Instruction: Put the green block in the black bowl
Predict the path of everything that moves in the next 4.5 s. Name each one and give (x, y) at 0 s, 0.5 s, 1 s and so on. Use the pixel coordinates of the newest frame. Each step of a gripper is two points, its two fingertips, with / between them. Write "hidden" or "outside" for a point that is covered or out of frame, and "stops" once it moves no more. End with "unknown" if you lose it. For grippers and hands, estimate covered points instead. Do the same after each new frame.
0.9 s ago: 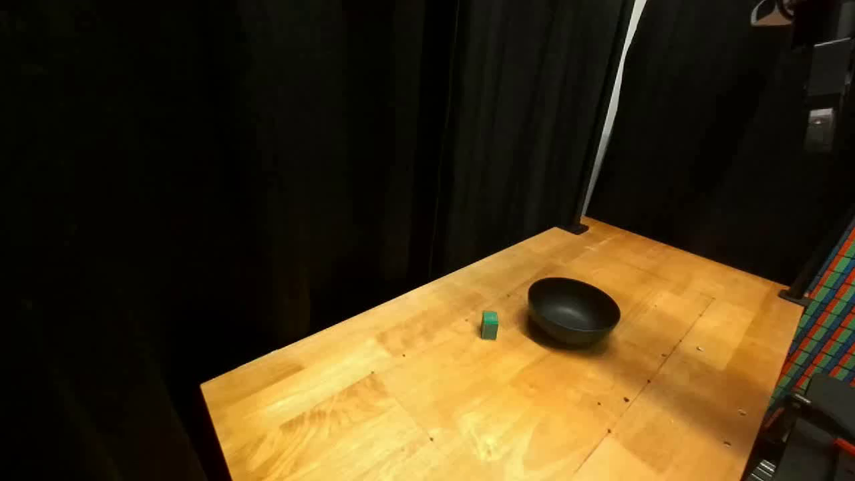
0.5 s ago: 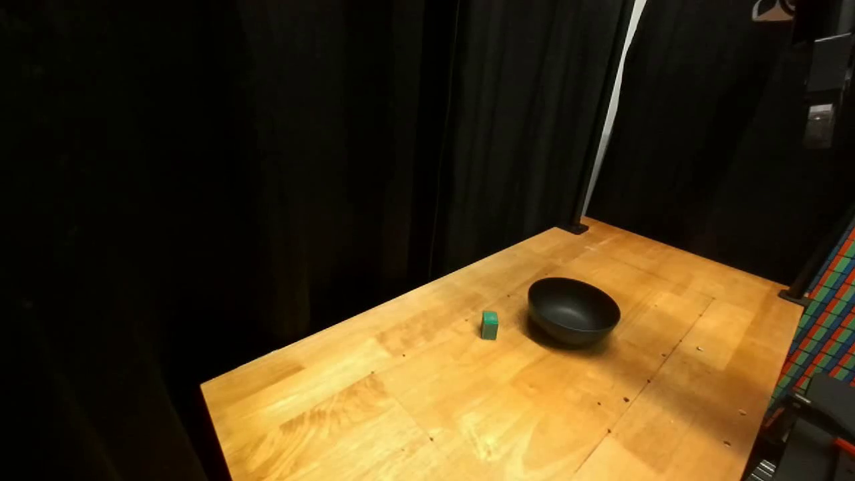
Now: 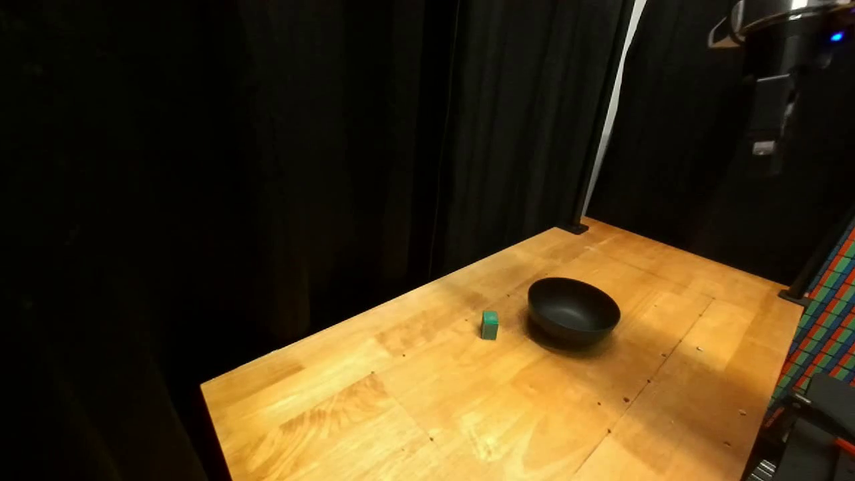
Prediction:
green block: (489, 325) (489, 325) (489, 325) (489, 325) (489, 325) (490, 325) (492, 326) (519, 325) (563, 322) (598, 321)
gripper: (769, 174)/(760, 177) (643, 253)/(625, 274) (562, 301)/(536, 324) (522, 316)/(493, 336) (502, 304)/(471, 319) (503, 306)/(471, 320) (503, 318)/(480, 328) (502, 327)/(490, 332) (545, 278)/(533, 281) (613, 266)/(583, 275)

